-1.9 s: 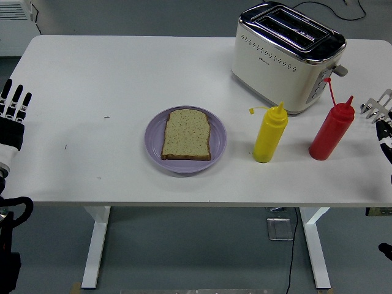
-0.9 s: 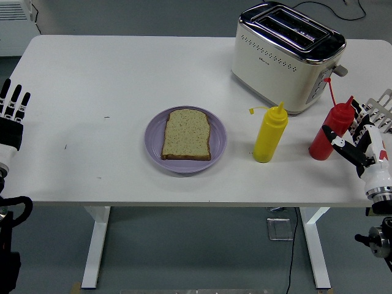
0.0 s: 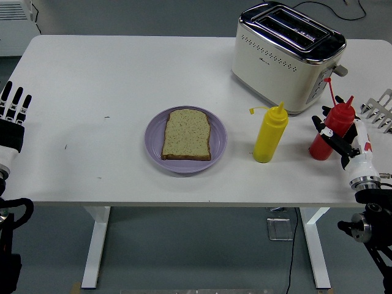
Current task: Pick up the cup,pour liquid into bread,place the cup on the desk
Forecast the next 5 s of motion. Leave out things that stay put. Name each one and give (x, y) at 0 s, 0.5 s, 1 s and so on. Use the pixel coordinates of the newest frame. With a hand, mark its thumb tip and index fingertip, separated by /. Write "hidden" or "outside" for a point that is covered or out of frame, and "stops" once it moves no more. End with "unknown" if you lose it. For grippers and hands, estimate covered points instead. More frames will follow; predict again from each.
red squeeze bottle: (333, 130) (333, 129) (343, 128) (349, 121) (362, 89) (353, 45) (303, 28) (298, 28) (293, 32) (282, 44) (291, 27)
right robot hand: (315, 118)/(337, 97) (315, 116)/(334, 105) (322, 110)/(337, 111) (328, 102)/(342, 106) (340, 68)/(354, 72) (323, 41)/(338, 30) (276, 37)/(297, 7) (274, 46)/(281, 9) (270, 53)/(272, 17) (260, 65)/(261, 29) (268, 48)/(271, 10)

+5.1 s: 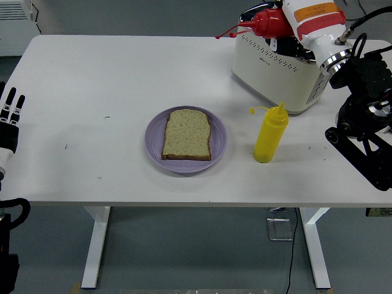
red squeeze bottle: (295, 22) (325, 15) (357, 44) (371, 79) (361, 104) (344, 117) (330, 125) (330, 126) (329, 124) (329, 125) (331, 127)
right robot hand: (271, 43)/(274, 5) (292, 6)/(308, 1) (338, 22)/(350, 27) (357, 53)/(366, 61) (347, 81)/(355, 89) (331, 94)/(338, 102) (316, 104)/(323, 109) (316, 105)/(323, 109) (315, 104)/(322, 108) (315, 106)/(322, 110) (317, 108)/(324, 111)

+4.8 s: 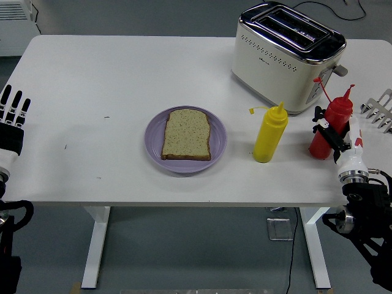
right robot hand: (318, 108)/(325, 111) (316, 108)/(323, 111) (314, 108)/(321, 112) (314, 113)/(321, 108) (313, 121)/(328, 105) (312, 129)/(336, 112) (321, 135)/(350, 116) (334, 141)/(365, 115) outside outside outside

